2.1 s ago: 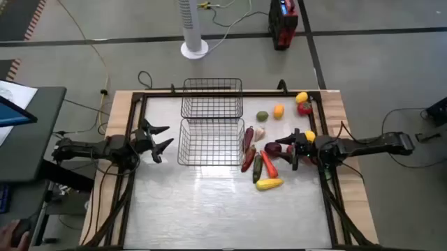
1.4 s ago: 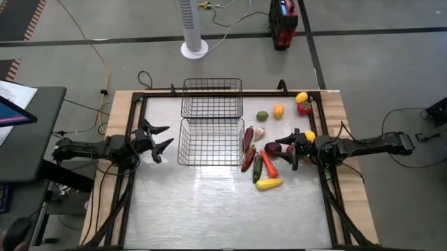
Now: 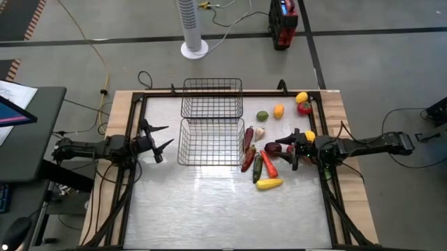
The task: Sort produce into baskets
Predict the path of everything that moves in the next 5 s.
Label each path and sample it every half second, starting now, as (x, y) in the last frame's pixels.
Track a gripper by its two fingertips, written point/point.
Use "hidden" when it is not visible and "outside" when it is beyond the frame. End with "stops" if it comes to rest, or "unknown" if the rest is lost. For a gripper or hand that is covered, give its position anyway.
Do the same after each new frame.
robot's left gripper: (169, 128)/(174, 140) (171, 131)/(174, 142) (170, 128)/(173, 137) (170, 123)/(173, 133) (217, 144)/(216, 157) (244, 169)/(241, 182) (259, 181)/(256, 193) (268, 186)/(265, 197) (265, 179)/(263, 190) (262, 178)/(260, 189) (263, 181)/(261, 187)
robot's right gripper: (274, 153)/(275, 141) (274, 152)/(275, 141) (274, 143)/(277, 135) (275, 146)/(276, 137) (270, 158)/(272, 147) (277, 149)/(284, 137) (282, 147)/(288, 135) stops

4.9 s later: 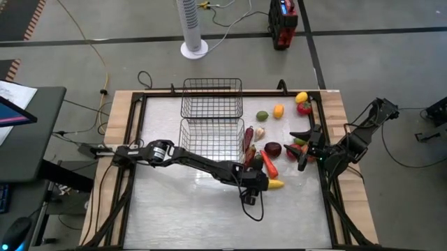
yellow corn cob: (270, 185) (267, 173) (255, 161) (236, 150) (217, 140) (212, 140) stops
robot's left gripper: (263, 180)/(262, 187) (261, 173)/(260, 179) (245, 150)/(244, 156) (232, 131)/(232, 137) (210, 135)/(211, 142) (217, 134)/(218, 147) (226, 165)/(225, 179) (216, 176)/(217, 189) (216, 176)/(217, 189) (216, 177)/(217, 190) (222, 166)/(224, 179)
robot's right gripper: (284, 146)/(290, 134) (285, 148)/(291, 135) (292, 147)/(298, 133) (292, 147)/(298, 134) (292, 147)/(298, 134) (291, 147)/(297, 134) (263, 157)/(269, 146) (268, 174)/(275, 165) (270, 179)/(278, 169) (270, 175)/(276, 168) (273, 179)/(277, 171)

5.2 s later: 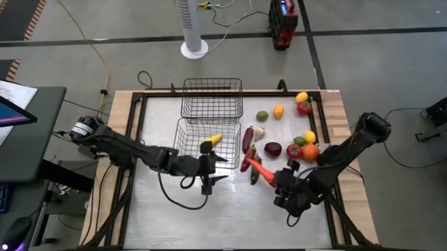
orange carrot: (263, 172) (251, 174) (244, 173) (241, 167) (233, 156) (218, 143) (208, 146) (199, 157) stops
long green pepper: (256, 169) (256, 169) (256, 169) (256, 169) (256, 169) (256, 169) (256, 169) (256, 169) (258, 171) (264, 172) (266, 172)
robot's left gripper: (228, 161)/(228, 175) (237, 162)/(236, 176) (238, 160)/(237, 173) (237, 164)/(237, 169) (227, 151)/(227, 156) (212, 139)/(213, 144) (206, 138)/(209, 146) (204, 129)/(209, 141) (202, 132)/(207, 144) stops
robot's right gripper: (269, 183)/(273, 174) (257, 183)/(258, 173) (252, 183)/(253, 173) (251, 180)/(252, 165) (263, 165)/(269, 148) (271, 158)/(278, 143) (263, 171)/(269, 158) (250, 172)/(258, 161) (249, 172)/(259, 164) (264, 180)/(271, 168) (260, 180)/(267, 167)

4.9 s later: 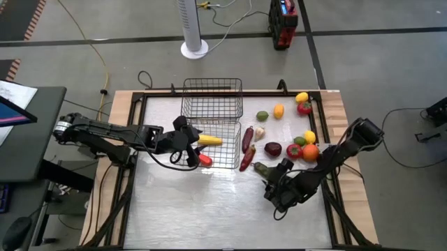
long green pepper: (265, 172) (266, 172) (265, 173) (264, 173) (263, 172) (262, 171) (257, 169) (254, 168) (253, 168) (232, 151) (225, 152)
robot's left gripper: (202, 132)/(207, 145) (202, 133)/(207, 145) (202, 133)/(207, 146) (203, 136)/(207, 149) (223, 153)/(223, 166) (243, 159)/(242, 172) (251, 159)/(249, 173) (250, 161)/(249, 173) (250, 163)/(250, 170) (225, 146)/(226, 154) (207, 139)/(210, 148)
robot's right gripper: (262, 180)/(269, 167) (263, 177)/(270, 165) (262, 178)/(269, 167) (263, 178)/(268, 169) (261, 175)/(264, 167) (263, 172)/(266, 165) (258, 172)/(260, 164) (255, 171)/(258, 163) (252, 174)/(256, 160) (264, 168)/(270, 153) (266, 168)/(272, 154)

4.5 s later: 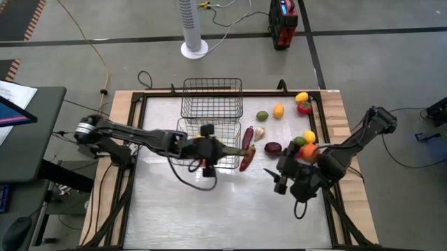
long green pepper: (232, 151) (225, 152) (218, 153) (214, 154) stops
dark red onion: (273, 149) (273, 149) (273, 149) (273, 149) (273, 149) (273, 149) (273, 149) (273, 148) (269, 144) (253, 123) (234, 105)
robot's left gripper: (225, 146)/(226, 154) (207, 139)/(210, 148) (215, 134)/(219, 147) (222, 136)/(223, 151) (226, 131)/(229, 146) (225, 136)/(227, 151) (201, 126)/(205, 141) (190, 124)/(194, 139) (190, 124)/(194, 139) (189, 120)/(194, 134) (187, 116)/(193, 129)
robot's right gripper: (264, 168)/(270, 153) (266, 168)/(272, 154) (270, 154)/(277, 142) (273, 153)/(278, 141) (268, 148)/(271, 136) (268, 152)/(273, 136) (268, 151)/(273, 136) (269, 155)/(275, 141) (268, 154)/(273, 141) (254, 132)/(259, 117) (230, 107)/(238, 93)

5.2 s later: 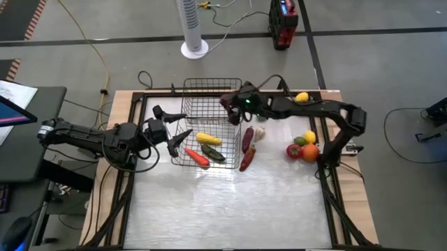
dark red onion: (228, 102) (225, 112) (225, 113) (226, 113) (226, 113) (226, 113) (225, 114) (222, 109) stops
green lime: (262, 116) (262, 116) (262, 116) (262, 116) (261, 116) hidden (232, 110) (230, 118) stops
robot's right gripper: (224, 107)/(231, 92) (230, 106)/(238, 90) (256, 115)/(265, 103) (258, 123)/(266, 112) (257, 121)/(262, 113) (245, 103)/(251, 94) (224, 115)/(229, 103) (250, 109)/(257, 97) (275, 114)/(286, 107) (270, 116)/(281, 110) (267, 114)/(277, 107)

